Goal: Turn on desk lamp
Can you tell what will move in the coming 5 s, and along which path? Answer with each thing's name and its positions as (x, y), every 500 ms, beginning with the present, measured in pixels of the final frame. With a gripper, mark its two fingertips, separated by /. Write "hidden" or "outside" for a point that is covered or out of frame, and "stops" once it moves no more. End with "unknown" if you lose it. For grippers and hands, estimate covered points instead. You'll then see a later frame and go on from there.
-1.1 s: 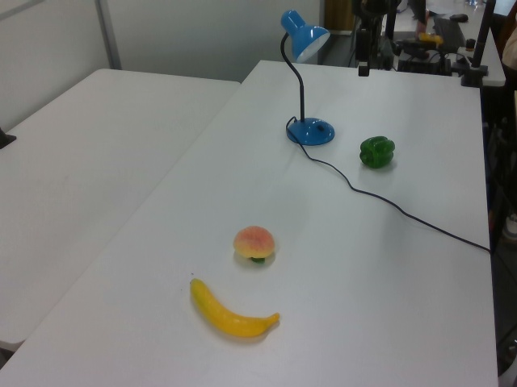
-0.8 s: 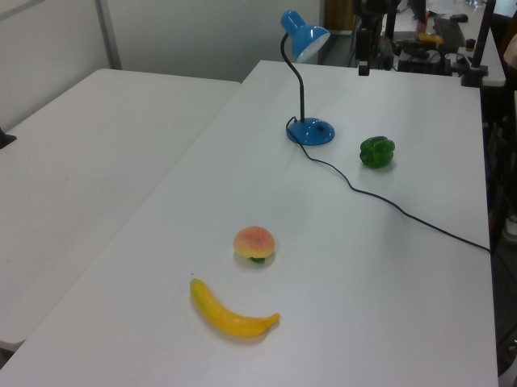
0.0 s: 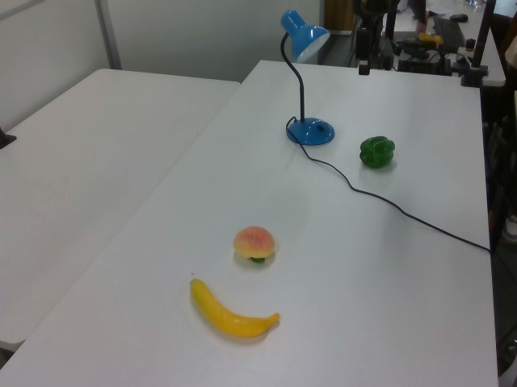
gripper: (372, 56)/(364, 74) (369, 68)/(364, 78) (366, 76)/(366, 77) (361, 84)/(360, 84) (350, 111)/(350, 111) (349, 128)/(348, 128) (341, 133)/(340, 133) (330, 129)/(330, 129) (324, 124)/(324, 124) (321, 124)/(321, 124) (320, 124)/(320, 124)

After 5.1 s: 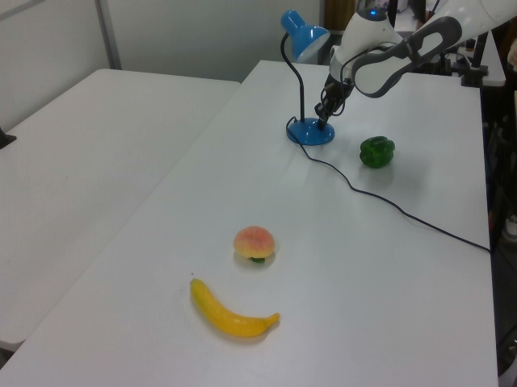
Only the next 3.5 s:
gripper: (320, 124)/(320, 124) (318, 124)/(318, 124) (318, 124)/(318, 124) (323, 125)/(323, 125) (333, 127)/(332, 127) (344, 116)/(344, 116) (369, 94)/(369, 95) (377, 78)/(373, 87)

